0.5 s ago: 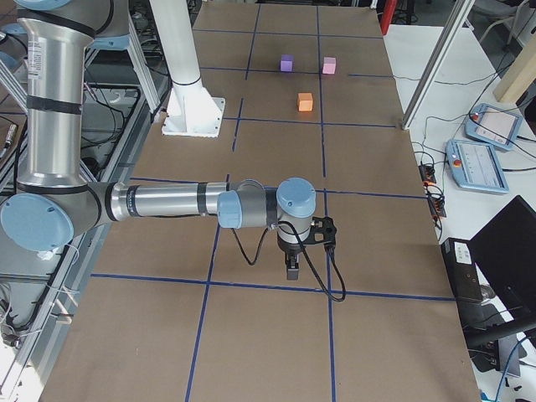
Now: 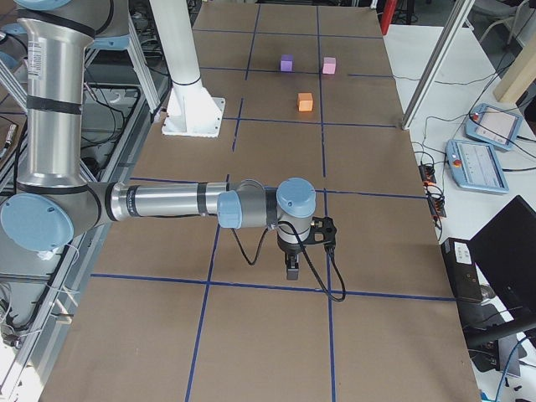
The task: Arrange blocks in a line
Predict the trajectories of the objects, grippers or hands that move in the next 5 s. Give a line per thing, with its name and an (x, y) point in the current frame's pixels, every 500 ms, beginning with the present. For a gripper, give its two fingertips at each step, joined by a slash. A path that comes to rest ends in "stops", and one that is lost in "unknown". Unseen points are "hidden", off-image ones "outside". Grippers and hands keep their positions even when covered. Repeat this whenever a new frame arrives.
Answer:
orange block: (305, 102) (305, 102) (305, 102) (305, 102) (305, 102) (305, 102) (305, 102) (305, 102) (312, 83) (317, 66) (314, 63)
robot's left gripper: outside/(303, 1) (310, 2)/(306, 7) (317, 22)/(315, 28) (311, 54)/(311, 62) (308, 76)/(311, 84) (304, 92)/(308, 101) (301, 98)/(305, 108) (300, 102)/(302, 109) (306, 88)/(307, 94) (314, 66)/(314, 71) (310, 63)/(309, 68)

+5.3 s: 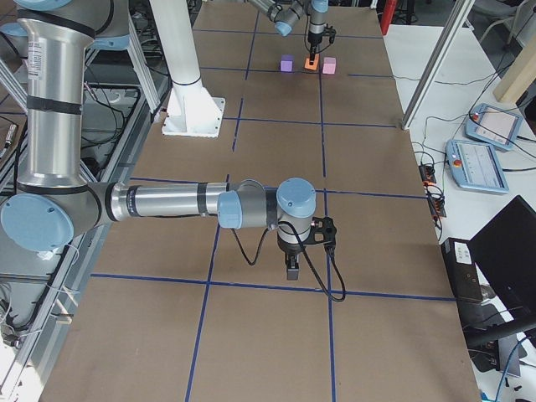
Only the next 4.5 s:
robot's left gripper: (307, 63)/(306, 68) (306, 62)/(304, 70) (311, 51)/(310, 60) (319, 16)/(316, 24) outside/(305, 6) outside/(299, 4) stops

